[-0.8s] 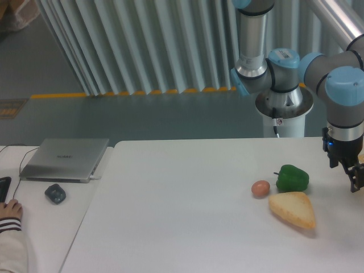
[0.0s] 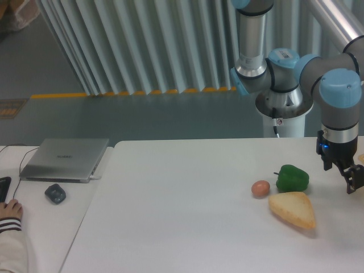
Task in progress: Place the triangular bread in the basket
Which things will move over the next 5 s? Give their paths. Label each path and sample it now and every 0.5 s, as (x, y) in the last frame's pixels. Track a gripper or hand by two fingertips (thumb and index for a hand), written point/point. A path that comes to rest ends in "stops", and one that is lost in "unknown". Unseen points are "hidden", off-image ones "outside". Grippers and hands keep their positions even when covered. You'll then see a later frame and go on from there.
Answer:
triangular bread: (293, 210) (293, 210) (293, 210) (293, 210) (293, 210) (293, 210) (293, 210) (294, 212) (295, 213) (296, 208) (313, 200)
gripper: (352, 192)/(329, 170) (346, 197)/(320, 178) (344, 200)/(311, 186) (333, 208)/(299, 199) (328, 208)/(295, 200) (319, 212)/(287, 203) (318, 215)/(287, 206) (316, 220)/(285, 210) (310, 217)/(297, 213) (306, 214)/(300, 213) (319, 200)/(313, 198)

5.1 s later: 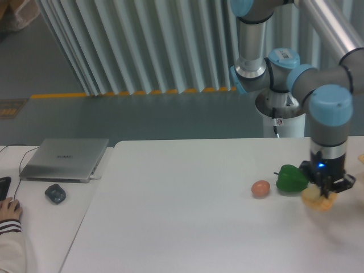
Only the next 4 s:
triangular bread: (318, 198) (362, 181) hidden hidden hidden hidden hidden hidden hidden
person's hand: (1, 202)/(10, 197) (5, 196)/(14, 192) (6, 197)/(16, 192) stops
gripper: (327, 196)/(321, 194) outside outside outside outside outside outside outside/(355, 155) (361, 175)/(340, 151)

